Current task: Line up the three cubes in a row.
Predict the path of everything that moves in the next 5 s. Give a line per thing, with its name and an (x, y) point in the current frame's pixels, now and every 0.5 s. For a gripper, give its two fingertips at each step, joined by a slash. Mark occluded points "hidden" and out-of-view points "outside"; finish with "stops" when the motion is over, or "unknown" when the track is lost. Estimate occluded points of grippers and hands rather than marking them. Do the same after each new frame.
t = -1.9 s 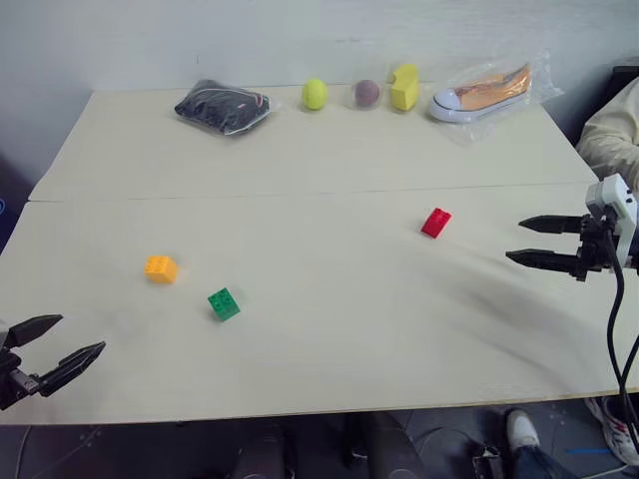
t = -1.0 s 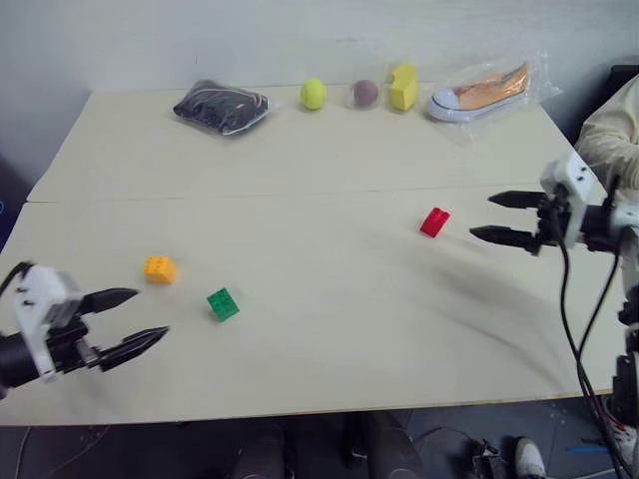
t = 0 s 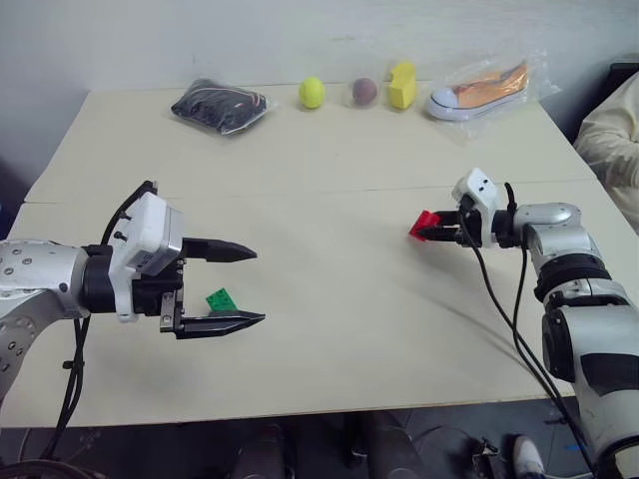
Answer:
red block: (424, 226) (415, 336) (412, 336) stops
green block: (222, 304) (228, 302) (229, 301) (231, 300) (232, 300) (228, 300) (236, 299) (302, 319) (323, 328) (324, 328) (324, 323)
left gripper: (258, 255)/(266, 316) (287, 295)/(282, 360) (227, 299)/(236, 353) (167, 303)/(190, 345) (155, 289)/(184, 325) (214, 284)/(234, 316) (235, 290)/(250, 312) (305, 309)/(310, 334) (328, 317)/(329, 346) (321, 308)/(316, 346) (301, 290)/(296, 336)
right gripper: (423, 216)/(414, 233) (409, 321)/(410, 350) (405, 302)/(410, 340) (400, 283)/(409, 330) (395, 267)/(407, 321) (390, 269)/(400, 325) (390, 269)/(399, 325) (406, 281)/(411, 337) (414, 285)/(414, 340) stops

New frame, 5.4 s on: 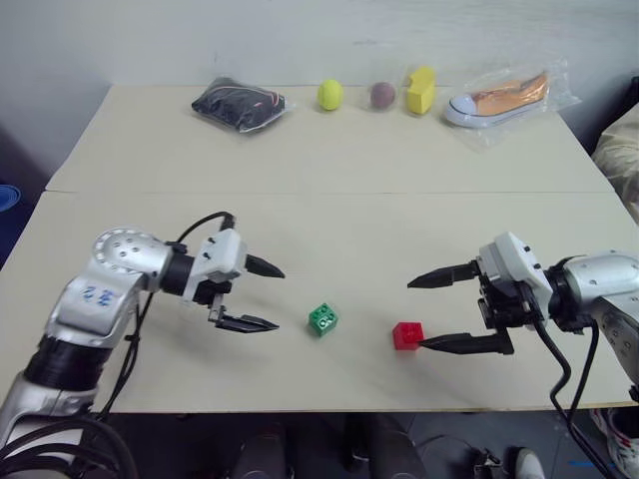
green block: (323, 319) (325, 319) (326, 319) (330, 321) (335, 322) (337, 320) (337, 320) (334, 321) stops
yellow-orange block: hidden (179, 259) (179, 259) (180, 259) (180, 259) (182, 258) (182, 258) (175, 261) (173, 263) (202, 283) (246, 314)
left gripper: (286, 276)/(280, 327) (329, 290)/(308, 336) (342, 308)/(325, 337) (344, 318)/(337, 339) (348, 314)/(346, 340) (318, 306)/(323, 343) (183, 293)/(214, 313) (150, 264)/(189, 274) (169, 249)/(196, 254) (207, 272)/(219, 282) (267, 309)/(262, 330)
right gripper: (406, 285)/(417, 343) (419, 303)/(422, 364) (424, 306)/(423, 367) (422, 304)/(421, 365) (419, 303)/(419, 364) (414, 295)/(415, 354) (396, 272)/(402, 328) (388, 266)/(397, 321) (386, 268)/(395, 323) (398, 280)/(406, 336) (420, 298)/(428, 356)

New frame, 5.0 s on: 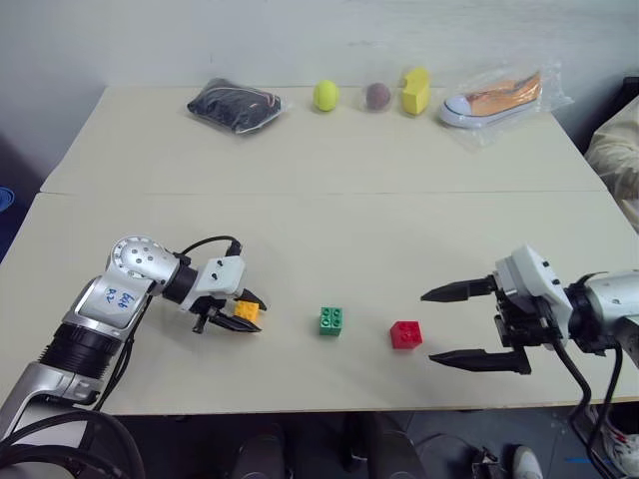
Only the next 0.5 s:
left gripper: (267, 309)/(262, 330) (255, 296)/(249, 333)
right gripper: (420, 298)/(428, 356) (442, 307)/(446, 363)

